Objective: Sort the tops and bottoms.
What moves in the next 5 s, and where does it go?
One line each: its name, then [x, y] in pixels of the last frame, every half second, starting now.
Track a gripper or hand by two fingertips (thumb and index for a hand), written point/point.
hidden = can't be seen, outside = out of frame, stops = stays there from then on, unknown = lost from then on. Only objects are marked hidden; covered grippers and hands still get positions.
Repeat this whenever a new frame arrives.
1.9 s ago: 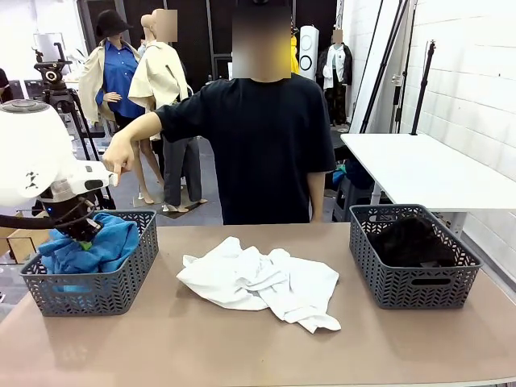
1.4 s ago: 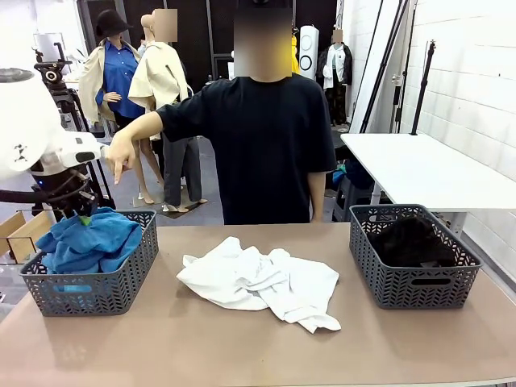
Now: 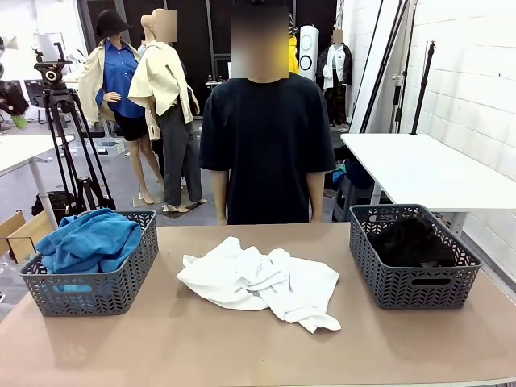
robot's left gripper: [24, 129]/outside outside outside outside stops
robot's right gripper: outside outside outside outside outside [468, 48]/[429, 63] [328, 73]/[303, 81] [290, 158]/[274, 177] [294, 197]/[279, 220] [284, 210]/[270, 233] [246, 260]/[234, 281]

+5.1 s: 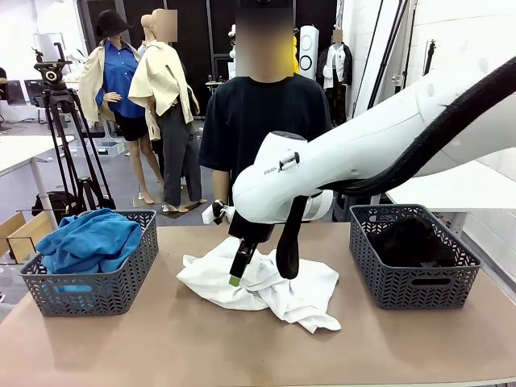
white garment: [260, 283] [260, 284] [260, 284] [260, 285] [260, 283] [262, 281] [279, 243] [282, 188] [278, 152] [281, 140] [282, 139]
hand on the left: [227, 241]/[223, 254] [227, 241]/[223, 254] [227, 241]/[223, 254] [227, 241]/[223, 254] [227, 241]/[223, 254] [227, 241]/[223, 254] [227, 241]/[223, 254] [227, 241]/[223, 254] [229, 235]/[224, 247] [197, 212]/[190, 224] [142, 181]/[132, 194]
robot's right gripper: [244, 264]/[232, 285] [245, 281]/[234, 301] [243, 291]/[232, 312] [242, 296]/[235, 309] [238, 302]/[237, 304] [238, 295]/[238, 295] [267, 222]/[267, 222] [279, 111]/[279, 111] [274, 62]/[274, 62] [276, 44]/[276, 44] [278, 47]/[278, 47]

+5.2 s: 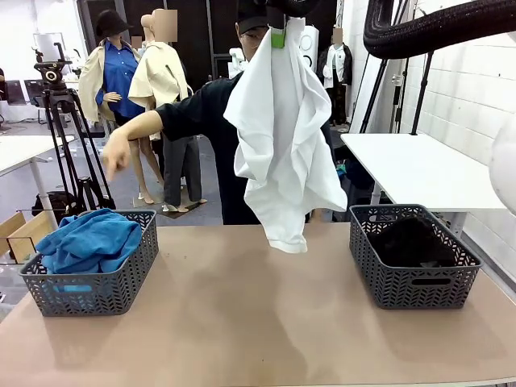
white garment: [283, 138] [283, 138] [282, 139] [279, 140] [262, 149] [246, 158] [195, 149] [164, 140] [138, 138] [136, 135] [133, 131]
robot's right gripper: [278, 47]/[278, 47] [278, 47]/[278, 47] [278, 47]/[278, 47] [278, 47]/[278, 47] [277, 48]/[277, 48] [234, 68]/[234, 68] [185, 66]/[185, 66] [149, 44]/[149, 44] [143, 50]/[143, 50] [145, 60]/[145, 60] [136, 66]/[136, 66]

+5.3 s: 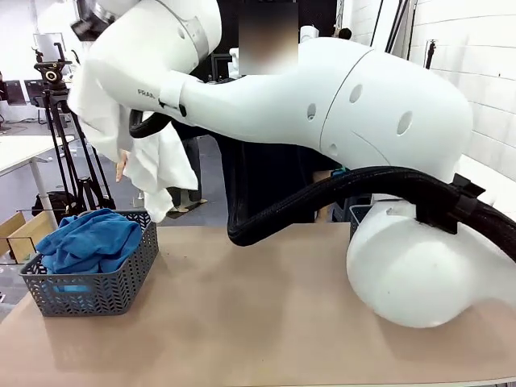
white garment: [131, 129] [78, 143] [68, 196] [67, 227] [64, 251] [65, 249] [65, 249] [65, 254] [64, 257] stops
robot's right gripper: [108, 38]/[108, 38] [56, 36]/[56, 36] [47, 110]/[47, 110] [58, 179]/[58, 179] [74, 228]/[74, 228] [91, 223]/[77, 231] [107, 210]/[77, 227] [115, 179]/[81, 197] [163, 155]/[138, 178] [267, 136]/[250, 160] [307, 119]/[280, 144]

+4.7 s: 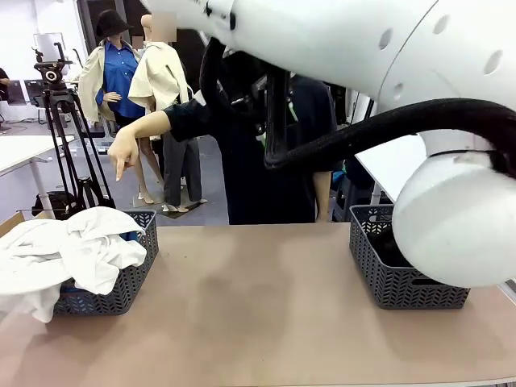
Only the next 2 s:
hand on the left: [126, 167]/[118, 181] [127, 168]/[119, 181] [127, 168]/[118, 181] [127, 170]/[118, 184] [130, 177]/[121, 190]
robot's right gripper: [295, 125]/[274, 149] [303, 120]/[272, 144] [302, 142]/[268, 165] stops

